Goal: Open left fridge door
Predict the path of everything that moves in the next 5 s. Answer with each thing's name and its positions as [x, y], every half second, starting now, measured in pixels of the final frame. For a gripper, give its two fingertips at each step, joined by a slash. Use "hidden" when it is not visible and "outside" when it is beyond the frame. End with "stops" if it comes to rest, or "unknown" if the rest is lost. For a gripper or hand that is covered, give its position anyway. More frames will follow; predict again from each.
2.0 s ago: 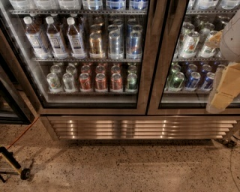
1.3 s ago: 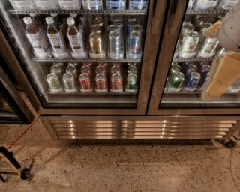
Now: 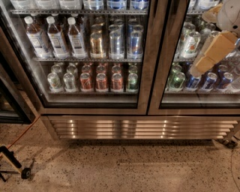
robot gripper with yellow fingers: [194, 73]/[203, 17] [179, 59]/[187, 11] [172, 57]/[181, 13] [168, 56]/[177, 14] [158, 51]/[170, 13] [156, 49]/[168, 12] [152, 44]/[164, 9] [153, 44]/[165, 10] [150, 46]/[166, 6] [147, 45]/[165, 5] [147, 45]/[165, 5]

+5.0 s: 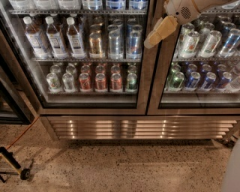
robot gripper with yellow fingers: [147, 45]/[165, 5] [146, 45]/[164, 6] [144, 44]/[164, 7] [145, 36]/[164, 7] [147, 31]/[163, 9] [149, 28]/[162, 11] [150, 26]/[162, 11] [151, 24]/[162, 10] [152, 23]/[163, 10] stops

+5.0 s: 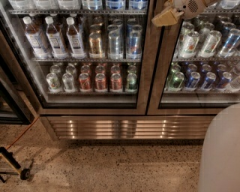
robot gripper with yellow fingers: [153, 21]/[164, 9] [153, 21]/[164, 8] [153, 21]/[164, 8] [154, 20]/[164, 7] [154, 19]/[165, 6] [154, 18]/[166, 5] [153, 21]/[165, 6] [152, 21]/[160, 12] [153, 21]/[156, 16] [165, 13]/[167, 8] [173, 3]/[175, 0]

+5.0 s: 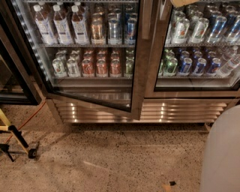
steel-framed glass fridge door: [86, 50] [85, 51] [84, 52] [84, 53] [84, 54] [83, 54] [83, 55] [82, 57] [81, 58] stops
robot gripper with yellow fingers: [173, 3]/[175, 0] [168, 14]/[170, 9] [168, 18]/[169, 14] [159, 32]/[160, 28] [150, 47]/[151, 42] [141, 51]/[141, 47] [122, 58]/[122, 54] [124, 57]/[124, 54] [121, 56]/[121, 53] [117, 56]/[117, 53] [112, 56]/[112, 52]

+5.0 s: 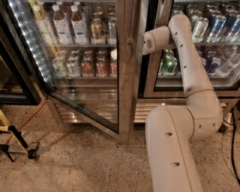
steel-framed glass fridge door: [80, 59] [87, 61] [79, 65] [65, 66] [67, 67] [68, 67] [66, 66] [56, 64] [53, 63] stops
robot gripper with yellow fingers: [112, 56]/[112, 52] [100, 56]/[100, 53] [99, 55]/[99, 52] [98, 53]/[98, 50] [96, 50]/[96, 47] [95, 44]/[95, 41] [96, 35]/[96, 32] [92, 44]/[92, 41] [91, 47]/[91, 44] stops

